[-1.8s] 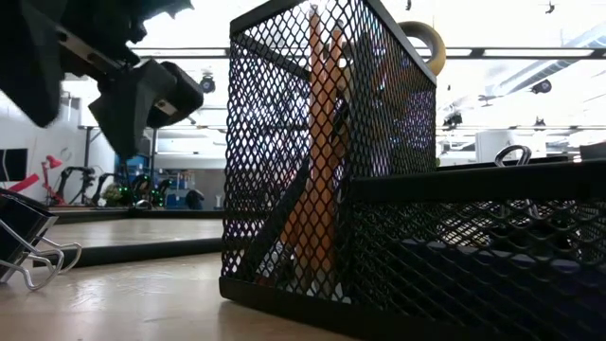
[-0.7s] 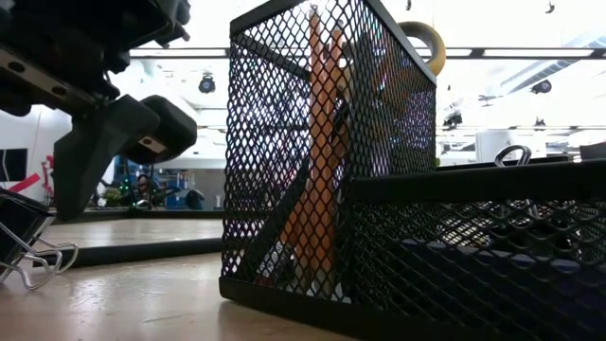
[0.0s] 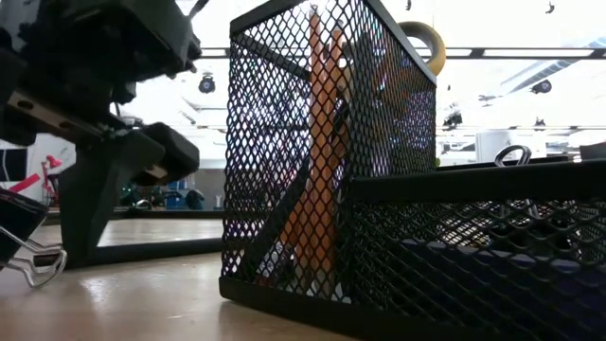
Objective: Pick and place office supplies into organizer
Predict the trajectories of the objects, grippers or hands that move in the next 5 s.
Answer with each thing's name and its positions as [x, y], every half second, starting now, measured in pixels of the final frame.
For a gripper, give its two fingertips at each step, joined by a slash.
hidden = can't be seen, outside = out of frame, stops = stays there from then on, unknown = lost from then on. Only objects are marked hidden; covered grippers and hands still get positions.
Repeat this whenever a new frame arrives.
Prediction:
black binder clip: [14, 236] [14, 236] [45, 233] [66, 188] [83, 152] hidden hidden hidden hidden hidden hidden
robot's left gripper: [64, 248]/outside [60, 252]/outside [48, 230]/[13, 224] [76, 181]/[46, 172] [148, 131]/[131, 120] [224, 20]/[216, 6] outside outside outside outside outside

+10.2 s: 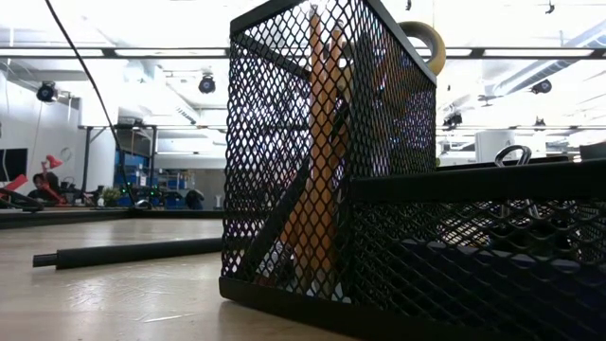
black binder clip: hidden hidden [502, 13] [499, 80] [480, 187] [475, 210] stops
robot's left gripper: outside outside outside outside outside outside [244, 54]/[254, 20] [195, 175]/[215, 152] [177, 224]/[198, 215] [163, 247]/[182, 243] [160, 258]/[175, 257]
robot's right gripper: outside outside outside/[581, 21] [566, 94]/[573, 114] [527, 68]/[556, 133] outside outside outside outside outside outside

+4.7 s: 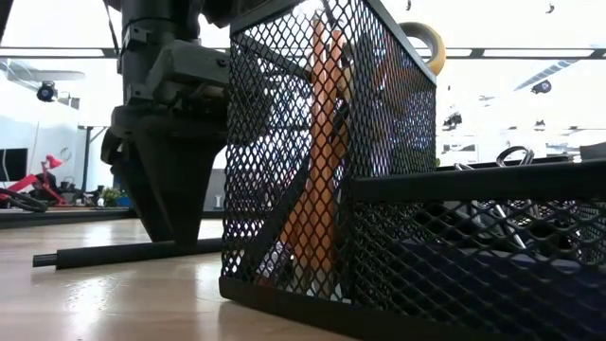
black pen: [156, 250] [162, 248] [172, 246] [189, 236] [228, 134] hidden hidden hidden hidden hidden hidden
robot's left gripper: [159, 253]/[175, 250] [172, 252]/[186, 252] [178, 253]/[179, 253] [194, 242]/[195, 243] [230, 149]/[232, 147] outside outside outside stops

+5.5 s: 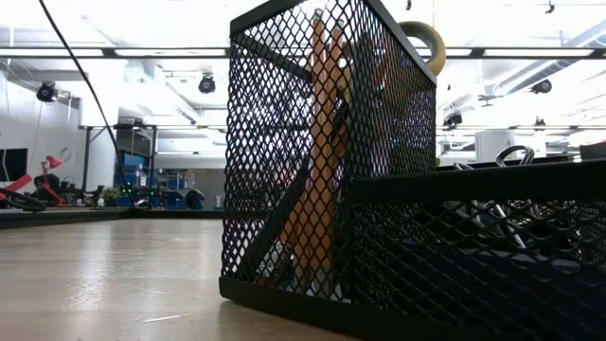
black pen: hidden hidden hidden hidden [301, 9] [318, 55] [316, 144] [314, 163] stops
robot's right gripper: outside outside outside outside outside outside/[279, 4] outside/[284, 10] outside outside outside outside

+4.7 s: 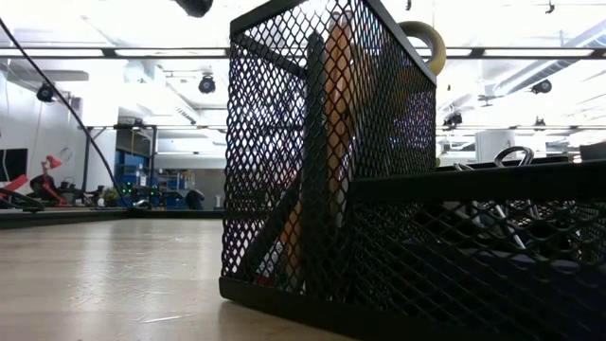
robot's left gripper: outside outside outside [187, 23]/[187, 22] [172, 31]/[172, 30] [168, 33]/[167, 32] [156, 29]/[156, 28] [144, 29]/[144, 29] [148, 44]/[147, 44] stops
robot's right gripper: outside [331, 17]/[332, 18] [310, 34]/[310, 34] [390, 70]/[390, 70] [419, 42]/[419, 43] [449, 62]/[449, 62] [458, 58]/[457, 58] [463, 58]/[463, 58] [474, 80]/[474, 80] [472, 82]/[472, 82] [472, 86]/[472, 86]

